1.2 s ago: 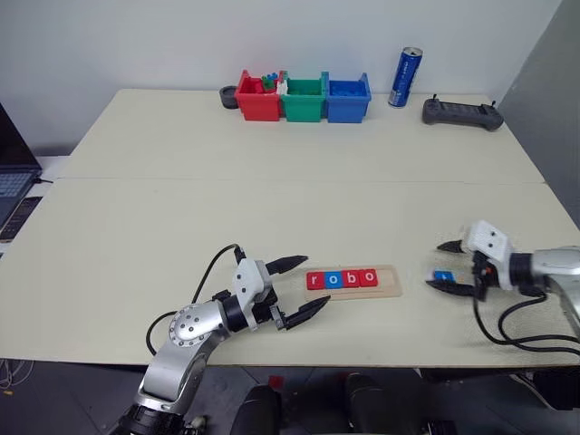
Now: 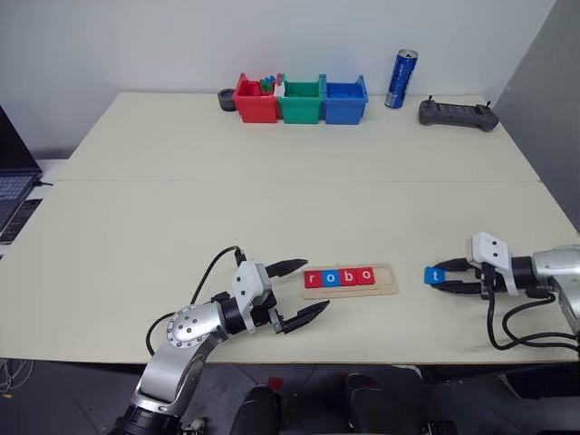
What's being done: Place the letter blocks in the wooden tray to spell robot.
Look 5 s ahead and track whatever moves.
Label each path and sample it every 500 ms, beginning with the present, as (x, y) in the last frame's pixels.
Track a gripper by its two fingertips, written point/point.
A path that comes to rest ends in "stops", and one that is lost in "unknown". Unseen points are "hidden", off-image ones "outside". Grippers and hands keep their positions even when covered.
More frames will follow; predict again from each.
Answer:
blue letter t block: (434, 275) (396, 267) (388, 275) stops
right gripper: (432, 266)/(430, 285) (395, 257)/(394, 277) (385, 264)/(386, 285) (386, 266)/(387, 284) (391, 268)/(392, 280) (396, 270)/(396, 275) stops

